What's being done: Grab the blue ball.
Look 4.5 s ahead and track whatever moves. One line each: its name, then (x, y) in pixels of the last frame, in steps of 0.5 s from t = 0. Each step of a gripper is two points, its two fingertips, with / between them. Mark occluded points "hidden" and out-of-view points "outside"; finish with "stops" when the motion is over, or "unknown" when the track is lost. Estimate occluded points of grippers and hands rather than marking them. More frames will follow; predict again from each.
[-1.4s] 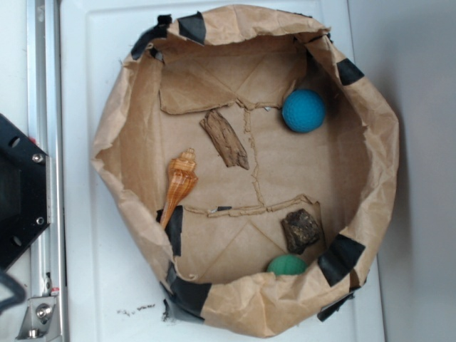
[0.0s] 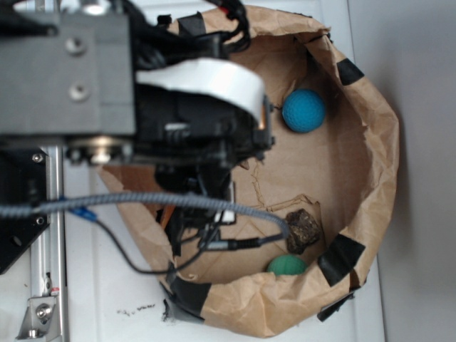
robot's right gripper: (221, 137)/(219, 225) (260, 150)/(258, 225) (266, 133)/(265, 201) (278, 109)/(279, 175) (296, 115)/(298, 180) (301, 116)/(303, 178) (302, 115)/(305, 175) (305, 112)/(309, 160) (305, 115)/(308, 153) (298, 119)/(301, 156)

